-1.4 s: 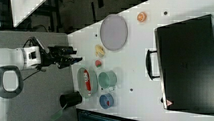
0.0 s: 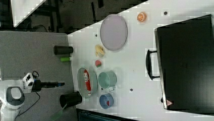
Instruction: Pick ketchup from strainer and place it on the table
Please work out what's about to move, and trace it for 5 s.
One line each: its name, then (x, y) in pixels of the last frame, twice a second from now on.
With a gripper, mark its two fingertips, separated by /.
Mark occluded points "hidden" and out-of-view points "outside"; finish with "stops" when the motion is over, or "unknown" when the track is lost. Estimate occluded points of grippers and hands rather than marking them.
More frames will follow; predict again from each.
red ketchup bottle: (87, 82) (87, 82) (87, 82) (87, 82) (87, 82) (77, 81) (68, 80) (73, 74) (98, 63) (114, 61) (121, 67)
black robot gripper: (65, 84)/(61, 84) (75, 82)/(72, 82) (84, 80)/(81, 80) (89, 79)/(86, 78) (89, 79)/(87, 79) (81, 78)/(78, 78) (72, 77)/(69, 77) (79, 71)/(76, 71) (105, 60)/(102, 60) (121, 59)/(118, 58) (127, 66)/(124, 64)

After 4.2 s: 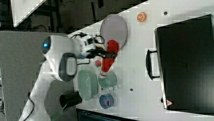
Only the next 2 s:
red ketchup bottle: (110, 57) (118, 64) (122, 67) (123, 68) (124, 69)
black robot gripper: (117, 55)/(114, 54) (125, 63)/(122, 61) (120, 64)/(115, 61) (105, 60)/(98, 53) (91, 56)/(81, 46)

